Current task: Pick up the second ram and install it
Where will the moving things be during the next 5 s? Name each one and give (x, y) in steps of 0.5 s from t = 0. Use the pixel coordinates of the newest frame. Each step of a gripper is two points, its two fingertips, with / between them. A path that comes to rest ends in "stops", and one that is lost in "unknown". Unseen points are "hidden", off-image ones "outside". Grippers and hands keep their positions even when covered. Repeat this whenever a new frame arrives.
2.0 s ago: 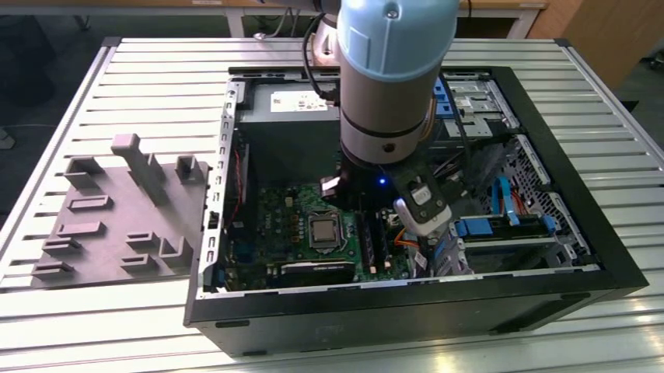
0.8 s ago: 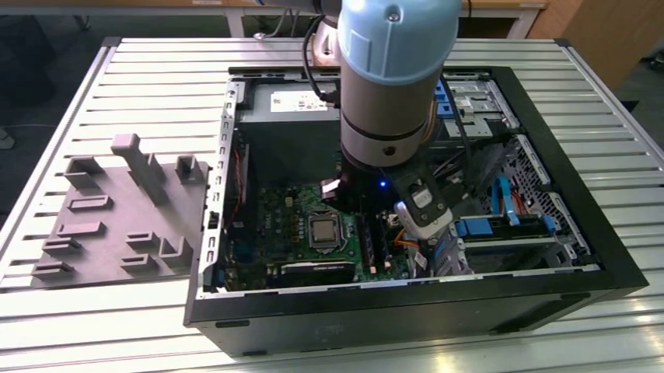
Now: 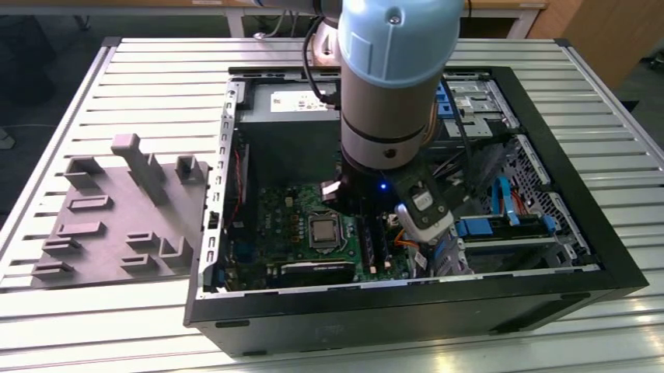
gripper: (370, 225)/(370, 225) (371, 226)/(370, 226) (371, 228)/(370, 228) (371, 229)/(371, 229) (371, 230)/(371, 231) (372, 232)/(371, 232) (372, 234)/(371, 234) (372, 236)/(372, 236) (373, 238)/(372, 238) stops

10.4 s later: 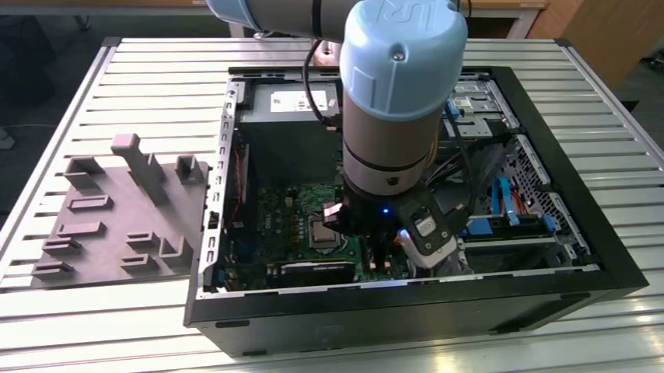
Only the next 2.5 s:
gripper: (372, 244)/(372, 244) (373, 241)/(373, 241) (374, 238)/(373, 238) (374, 238)/(374, 238) (374, 235)/(373, 235) (373, 230)/(372, 230)

